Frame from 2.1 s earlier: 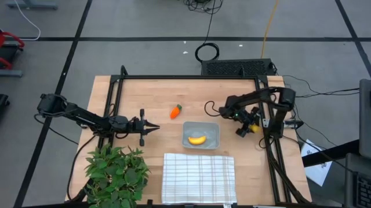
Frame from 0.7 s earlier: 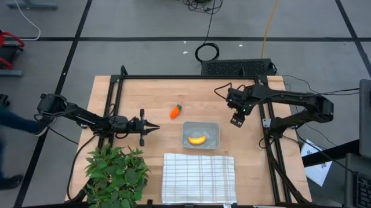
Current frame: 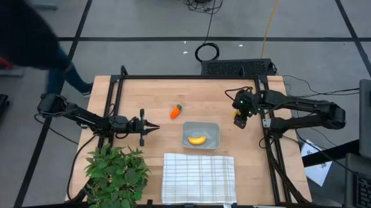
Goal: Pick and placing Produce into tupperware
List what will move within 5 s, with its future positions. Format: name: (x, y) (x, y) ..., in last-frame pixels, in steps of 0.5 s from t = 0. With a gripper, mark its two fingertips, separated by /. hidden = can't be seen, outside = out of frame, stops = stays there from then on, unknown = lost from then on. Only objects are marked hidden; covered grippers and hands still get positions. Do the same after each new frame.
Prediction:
yellow lemon: (236, 114) (232, 111) (226, 111) (221, 112) (215, 116) (210, 121) (208, 124) (207, 126) (206, 130) hidden hidden
robot's right gripper: (235, 119)/(237, 114) (230, 117)/(232, 111) (223, 116)/(224, 110) (220, 117)/(220, 110) (215, 120)/(216, 114) (209, 126)/(209, 119) (209, 130)/(209, 123) (208, 130)/(207, 124) (208, 135)/(207, 128) (207, 134)/(205, 127) (207, 137)/(204, 130)

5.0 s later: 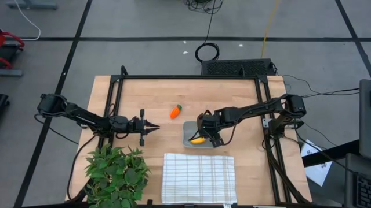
robot's right gripper: (207, 137)/(204, 130) (208, 138)/(206, 131) (209, 138)/(206, 131) (208, 140)/(205, 133) (208, 135)/(205, 127) (205, 125)/(205, 124) (209, 115)/(209, 115) (212, 117)/(212, 117) (215, 121)/(215, 121) (214, 121)/(214, 121) (213, 114)/(213, 114)

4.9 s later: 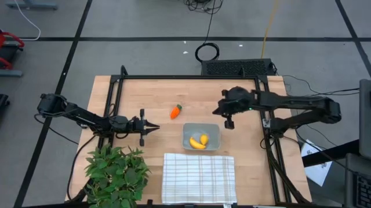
robot's left gripper: (160, 127)/(160, 128) (160, 127)/(160, 128) (160, 127)/(160, 128) (160, 127)/(160, 128) (164, 119)/(164, 120) (168, 110)/(168, 111) (164, 102)/(166, 106) (164, 96)/(169, 105) (172, 99)/(176, 107) (173, 101)/(177, 109) (174, 106)/(178, 114)
robot's right gripper: (213, 114)/(213, 114) (215, 115)/(215, 115) (220, 119)/(220, 119) (226, 117)/(226, 117) (228, 118)/(228, 118) (228, 122)/(228, 122) stops

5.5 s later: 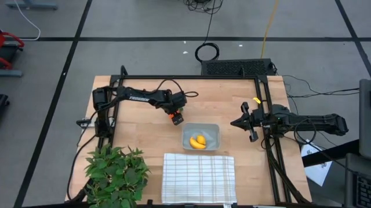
orange toy carrot: (176, 113) (176, 113) (176, 109) (176, 105) (176, 101) (177, 101) (183, 108) (189, 116) (195, 125) (198, 131) (198, 132)
robot's left gripper: (175, 108)/(179, 116) (175, 109)/(179, 116) (176, 110)/(178, 115) (176, 106)/(177, 111) (176, 98)/(177, 103) (179, 98)/(179, 104) (182, 105)/(183, 111) (192, 114)/(192, 121) (197, 123)/(197, 129) (201, 129)/(200, 135) (200, 129)/(200, 135)

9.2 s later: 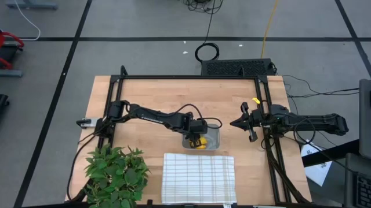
robot's left gripper: (196, 127)/(198, 133) (194, 128)/(196, 133) (194, 129)/(195, 135) (194, 128)/(196, 136) (195, 127)/(195, 135) (189, 118)/(189, 118) (171, 110)/(171, 110) (151, 110)/(151, 110) (148, 116)/(148, 116) (148, 120)/(148, 120) (146, 121)/(146, 121)
robot's right gripper: (230, 123)/(230, 123) (230, 123)/(230, 123) (230, 124)/(230, 124) (230, 124)/(230, 124) (230, 124)/(230, 124) (232, 124)/(232, 124) (236, 123)/(236, 123) (237, 118)/(237, 118) (237, 114)/(237, 114) stops

